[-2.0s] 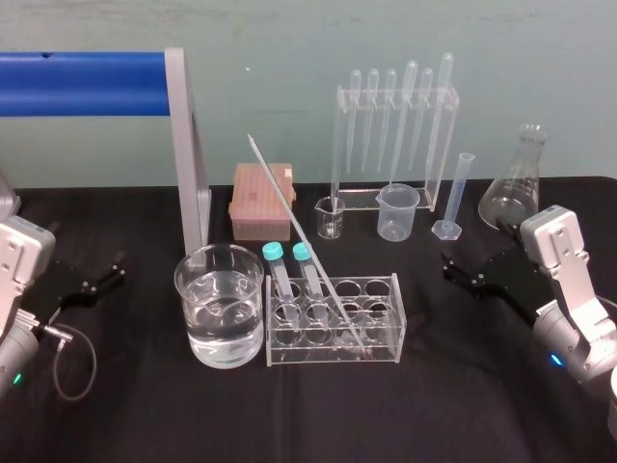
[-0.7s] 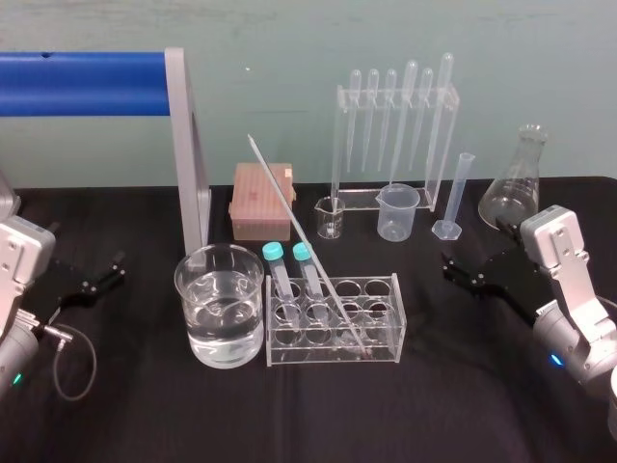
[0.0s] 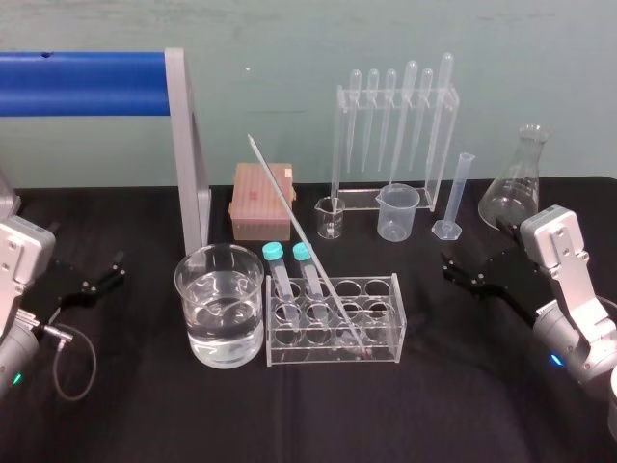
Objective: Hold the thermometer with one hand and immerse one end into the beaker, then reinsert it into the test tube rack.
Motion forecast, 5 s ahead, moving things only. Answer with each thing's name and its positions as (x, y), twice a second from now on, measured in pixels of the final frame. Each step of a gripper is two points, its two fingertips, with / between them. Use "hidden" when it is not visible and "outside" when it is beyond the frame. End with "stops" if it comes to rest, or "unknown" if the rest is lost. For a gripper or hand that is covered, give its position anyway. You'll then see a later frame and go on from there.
glass thermometer: (308, 247) (308, 247) (308, 247) (308, 247) (308, 247) (308, 247) (308, 247) (308, 245) (308, 240) (316, 170) (275, 60)
robot's right gripper: (443, 247)/(495, 219) (447, 244)/(498, 217) (406, 213)/(454, 191) (297, 215)/(336, 181) (254, 223)/(293, 190) (250, 217)/(291, 183) (255, 212)/(285, 187) (267, 204)/(277, 195) (273, 196)/(276, 193) (291, 123)/(295, 120) outside

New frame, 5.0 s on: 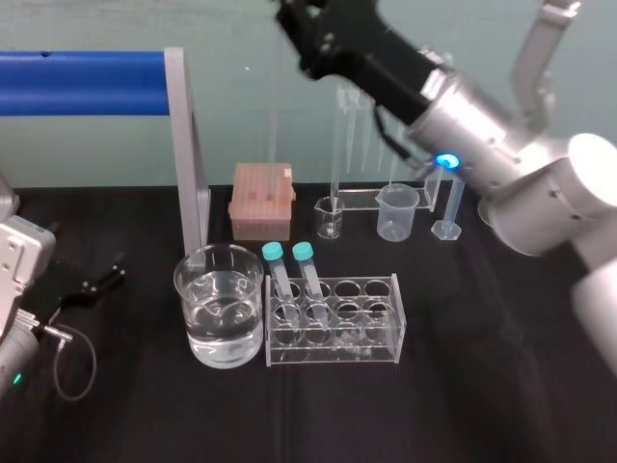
glass thermometer: (275, 60) (237, 124) (207, 186) (211, 226) (213, 228) (215, 230) (215, 230) (213, 231) stops
robot's right gripper: outside (181, 75)/(184, 71) (186, 144)/(189, 140) (187, 178)/(190, 174) (189, 178)/(191, 174) (191, 181)/(194, 178) (190, 181)/(193, 177) (188, 183)/(191, 179) (190, 186)/(192, 182) (190, 189)/(192, 185) (189, 191)/(191, 187)

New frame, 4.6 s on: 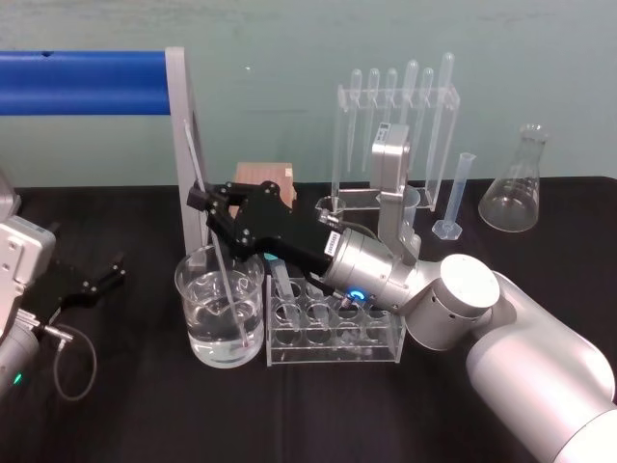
glass thermometer: (214, 235) (214, 236) (214, 237) (214, 238) (214, 238) (214, 239) (214, 238) (215, 236) (229, 114) (270, 140) (311, 165)
robot's right gripper: (189, 189)/(192, 186) (189, 191)/(192, 187) (189, 191)/(192, 187) (188, 193)/(191, 189) (189, 193)/(191, 190) (189, 194)/(192, 191) (189, 193)/(192, 189) (190, 191)/(192, 188) (214, 56)/(217, 53) (331, 1)/outside (348, 103)/(351, 100)

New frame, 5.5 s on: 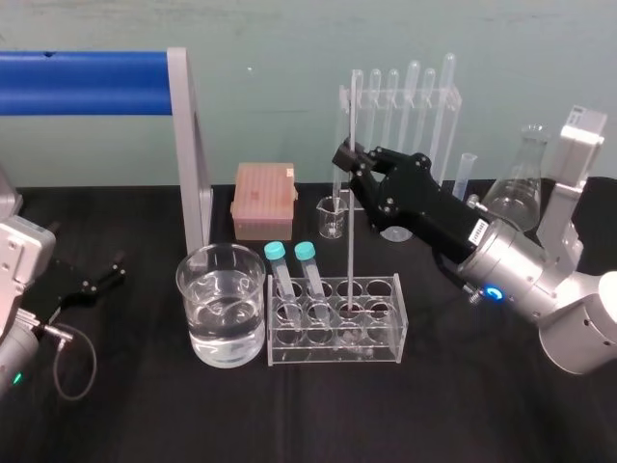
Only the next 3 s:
glass thermometer: (352, 191) (343, 219) (338, 237) (327, 241) (310, 245) stops
robot's right gripper: (338, 146)/(341, 143) (324, 179)/(327, 175) (318, 194)/(321, 191) (313, 196)/(321, 187) (303, 203)/(327, 176) (373, 170)/(419, 145) (427, 236)/(476, 224)

